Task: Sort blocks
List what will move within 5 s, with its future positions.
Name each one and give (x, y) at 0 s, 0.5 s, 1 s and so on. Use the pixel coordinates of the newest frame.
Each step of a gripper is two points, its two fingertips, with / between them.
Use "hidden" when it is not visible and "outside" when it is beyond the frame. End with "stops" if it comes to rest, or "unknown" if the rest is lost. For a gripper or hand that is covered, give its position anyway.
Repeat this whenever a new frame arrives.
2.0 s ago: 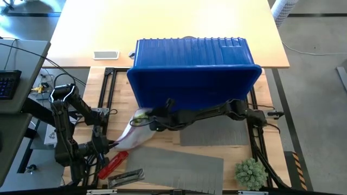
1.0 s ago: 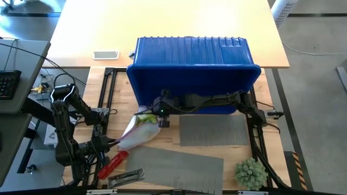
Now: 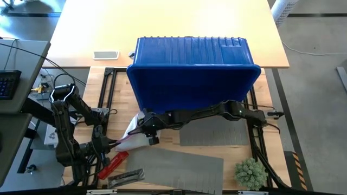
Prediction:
robot's right gripper: (141, 131)/(140, 126) (138, 132)/(137, 127) (136, 129)/(136, 129) (139, 124)/(139, 124) (132, 118)/(132, 118) (144, 108)/(144, 108) (132, 130)/(132, 130) (129, 136)/(128, 130) (130, 134)/(130, 129) (135, 123)/(135, 123) (136, 122)/(136, 121)

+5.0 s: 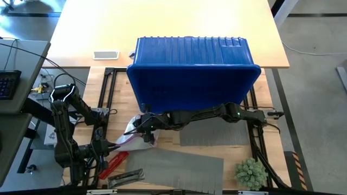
clear zip bag of blocks: (138, 134) (138, 134) (138, 135) (138, 135) (138, 134) (138, 132) (140, 131) (141, 129) (141, 128) (142, 126) (139, 124)
robot's left gripper: (119, 146)/(119, 146) (119, 146)/(119, 146) (119, 146)/(119, 146) (120, 146)/(120, 146) (120, 146)/(120, 146) (119, 146)/(119, 146) (117, 148)/(117, 148) (117, 147)/(117, 147) (120, 140)/(120, 140) (121, 131)/(121, 131) (110, 129)/(111, 130)
robot's right gripper: (136, 122)/(136, 121) (137, 123)/(137, 123) (138, 127)/(138, 126) (137, 130)/(137, 127) (136, 122)/(136, 122) (145, 112)/(145, 112) (160, 98)/(160, 98) (171, 87)/(171, 87) (185, 92)/(186, 88) (204, 97)/(207, 92) (205, 100)/(208, 95)

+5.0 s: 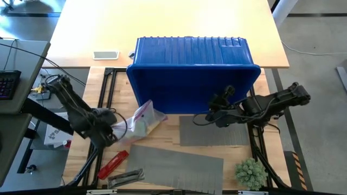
blue plastic bin: (192, 75) (192, 75) (192, 75) (192, 75) (192, 75) (192, 74) (191, 73) (192, 72) (192, 72) (192, 71) (189, 67)
robot's left gripper: (110, 129)/(111, 130) (128, 107)/(130, 111) (133, 103)/(138, 110) (132, 99)/(139, 106) (130, 90)/(137, 96) (129, 81)/(137, 87) (129, 72)/(137, 77) (129, 72)/(137, 77) (133, 71)/(141, 76) (128, 63)/(137, 68) (134, 55)/(139, 57)
robot's right gripper: (205, 100)/(208, 95) (226, 91)/(230, 86) (233, 113)/(236, 108) (230, 113)/(235, 110) (230, 107)/(236, 97) (246, 90)/(250, 80) (260, 79)/(262, 68) (244, 80)/(253, 71) (236, 84)/(246, 79) (241, 76)/(248, 73) (243, 60)/(245, 59)

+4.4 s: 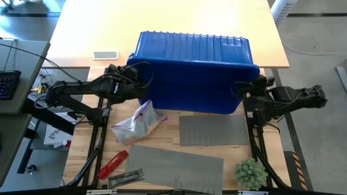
blue plastic bin: (193, 72) (189, 68) (186, 63) (182, 59) (183, 56) (183, 55) (183, 56) (182, 56) (182, 57) (177, 56) (172, 55)
robot's left gripper: (129, 64)/(138, 69) (135, 56)/(139, 59) (131, 51)/(136, 54) (126, 43)/(131, 45) (127, 39)/(132, 41) (128, 39)/(135, 43) (125, 42)/(134, 46) (127, 46)/(135, 51) (139, 57)/(145, 64) (156, 99)/(157, 108) (171, 97)/(174, 105)
robot's right gripper: (240, 78)/(249, 75) (243, 62)/(245, 61) (237, 55)/(239, 54) (228, 46)/(230, 46) (226, 47)/(232, 45) (225, 47)/(232, 45) (225, 49)/(232, 47) (227, 48)/(233, 46) (226, 72)/(232, 69) (218, 79)/(223, 75) (223, 55)/(229, 50)

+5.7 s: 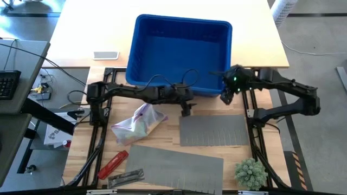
robot's left gripper: (194, 93)/(196, 101) (193, 97)/(194, 106) (176, 101)/(178, 110) (165, 103)/(165, 113) (147, 106)/(147, 115) (145, 101)/(145, 109) (136, 107)/(136, 109) stops
robot's right gripper: (219, 91)/(223, 85) (221, 97)/(226, 93) (225, 92)/(230, 89) (225, 94)/(228, 88) (240, 104)/(239, 97) (229, 109)/(228, 102) (232, 112)/(231, 111) (219, 116)/(219, 116) (217, 112)/(217, 112) stops

